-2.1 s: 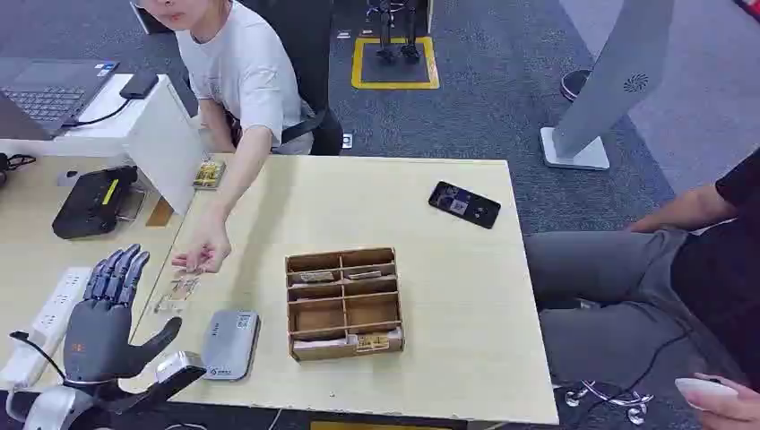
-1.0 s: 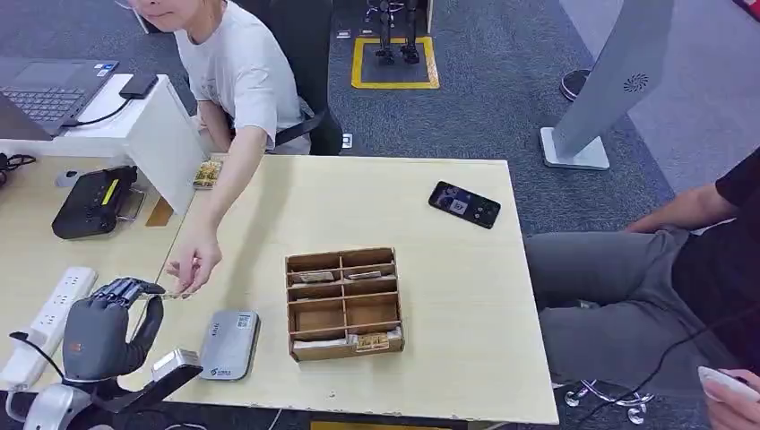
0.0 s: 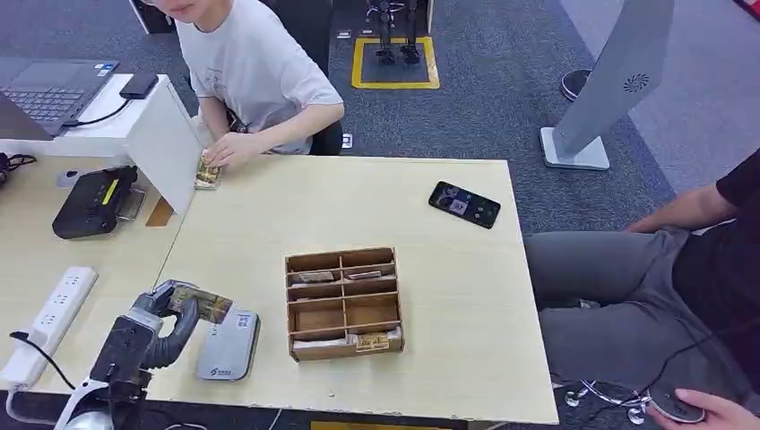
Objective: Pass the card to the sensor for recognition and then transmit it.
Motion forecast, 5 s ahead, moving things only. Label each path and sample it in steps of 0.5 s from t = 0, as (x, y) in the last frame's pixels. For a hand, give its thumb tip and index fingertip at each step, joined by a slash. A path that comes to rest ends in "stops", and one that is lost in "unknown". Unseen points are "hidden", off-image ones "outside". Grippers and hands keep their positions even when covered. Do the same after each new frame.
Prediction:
gold printed card: (200, 303) (190, 297) (196, 309) (197, 318) (199, 327) (200, 333) (199, 336) (201, 328) (204, 304) (146, 209) (122, 166)
gold printed card: (321, 344) (321, 344) (324, 310) (315, 293) (306, 276) (300, 266) (303, 271) (310, 295) (318, 337) stops
wooden compartment organizer: (344, 304) (344, 304) (343, 271) (338, 258) (332, 244) (329, 236) (331, 241) (337, 262) (346, 299) stops
grey card reader: (229, 344) (229, 344) (229, 344) (229, 344) (229, 344) (229, 345) (227, 349) (232, 350) (245, 352) stops
white handheld controller: (676, 409) (669, 415) (677, 411) (667, 414) (657, 416) (650, 417) (663, 407) (698, 382) (734, 352) (660, 303) (646, 301)
robot hand: (194, 303)/(194, 289) (185, 296)/(170, 283) (194, 308)/(179, 293) (196, 317)/(182, 302) (198, 326)/(186, 311) (200, 332)/(188, 316) (196, 335)/(188, 318) (197, 327)/(189, 311) (198, 304)/(185, 291) (137, 209)/(125, 194) (118, 167)/(114, 153)
right hand of person in white: (210, 158)/(205, 162) (317, 244)/(335, 249) (321, 221)/(332, 225) (315, 236)/(320, 243) (310, 250)/(308, 262) (297, 235)/(289, 247) (284, 179)/(283, 182) (297, 216)/(314, 216) (302, 255)/(321, 255) (215, 194)/(241, 204) (150, 168)/(152, 185)
hand of person in black: (678, 393)/(650, 409) (667, 405)/(642, 422) (677, 399)/(651, 413) (665, 402)/(642, 418) (653, 406)/(632, 423) (645, 406)/(626, 424) (664, 396)/(637, 410) (707, 367)/(669, 377) (742, 330)/(709, 346) (635, 295)/(631, 317) (616, 294)/(617, 315)

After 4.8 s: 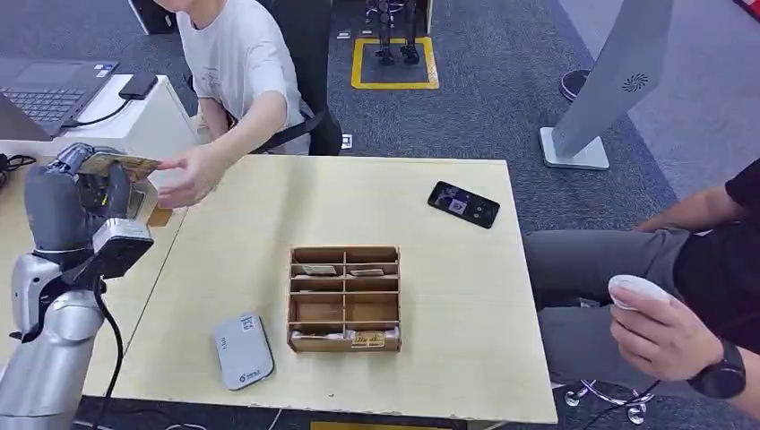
gold printed card: (121, 165) (122, 166) (201, 172) (205, 177) (207, 179) (207, 179) hidden hidden (207, 178) stops
white handheld controller: (641, 298) (652, 305) (716, 273) (719, 279) (692, 290) (663, 296) (661, 295) (660, 296) (654, 298) stops
slim smartphone: hidden hidden (220, 118) (220, 119) hidden (170, 80) (165, 74) (157, 67) (150, 63) stops
robot hand: (116, 167)/(112, 152) (120, 167)/(118, 153) (128, 175)/(116, 120) (248, 290)/(251, 215) (297, 348)/(310, 268) (291, 353)/(307, 283) (293, 353)/(308, 287) (299, 359)/(314, 291) (302, 367)/(318, 298) (300, 373)/(318, 305) (300, 374)/(318, 308)
right hand of person in white: (158, 166)/(159, 190) (139, 170)/(141, 178) (188, 166)/(190, 172) (201, 165)/(204, 178) (206, 162)/(207, 180) (202, 166)/(197, 183) (198, 171)/(193, 187) (199, 167)/(192, 185) (201, 161)/(189, 181) stops
left hand of person in white: outside outside (215, 115)/(209, 125) (217, 112)/(212, 123) outside (159, 71)/(165, 81) (157, 64)/(157, 76) (151, 55)/(148, 70) (143, 48)/(142, 65) stops
hand of person in black: (614, 291)/(612, 311) (619, 299)/(625, 321) (682, 261)/(688, 285) (690, 269)/(697, 291) (667, 281)/(676, 303) (641, 288)/(650, 309) (640, 287)/(649, 308) (640, 288)/(649, 309) (634, 292)/(643, 311) stops

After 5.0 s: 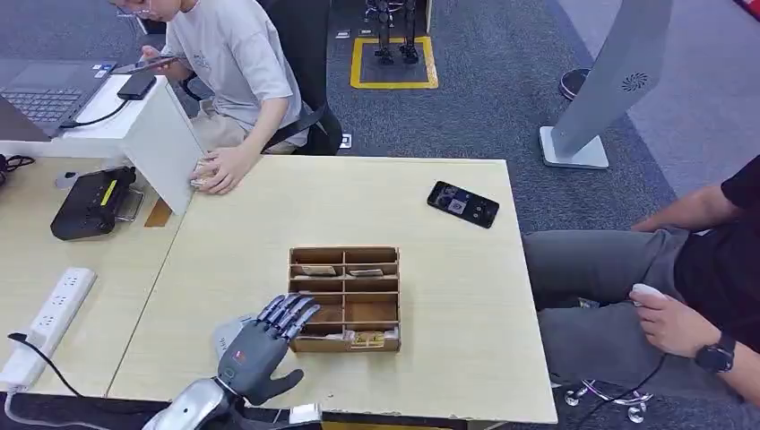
gold printed card: (318, 337) (309, 340) (307, 342) (293, 332) (233, 272) (182, 223) (163, 223) (145, 222) (160, 207) (197, 183) (206, 177)
wooden compartment organizer: (346, 299) (346, 299) (344, 306) (342, 312) stops
white handheld controller: (650, 298) (651, 299) hidden hidden hidden (691, 358) (696, 360) (701, 362) hidden hidden hidden
slim smartphone: (145, 64) (147, 64) (147, 65) (147, 67) hidden hidden hidden hidden hidden (126, 65) (123, 56)
robot hand: (300, 374)/(318, 308) (300, 353)/(309, 339) (302, 351)/(311, 339) (291, 337)/(299, 326) (226, 273)/(235, 262) (172, 223)/(180, 212) (156, 225)/(159, 213) (141, 227)/(138, 213) (141, 239)/(128, 205) (151, 257)/(125, 190) outside
right hand of person in white: (203, 159)/(191, 179) (202, 156)/(191, 177) (210, 157)/(200, 177) (215, 155)/(208, 175) (208, 142)/(209, 163) (200, 139)/(206, 161) (186, 175)/(187, 191) (172, 211)/(167, 222) (184, 206)/(179, 215) (213, 174)/(211, 183) (214, 163)/(217, 173)
left hand of person in white: (144, 48)/(140, 64) (142, 48)/(141, 64) (140, 50)/(140, 66) (138, 54)/(139, 69) (139, 64)/(137, 73) (139, 71)/(134, 76) (131, 67)/(126, 74) (123, 64)/(118, 73) (119, 59)/(117, 70) (117, 53)/(119, 67) (120, 43)/(124, 58)
hand of person in black: (632, 296)/(638, 312) (633, 297)/(639, 314) outside outside outside (669, 355)/(681, 376) (676, 358)/(686, 379) (682, 362)/(691, 382) outside outside outside

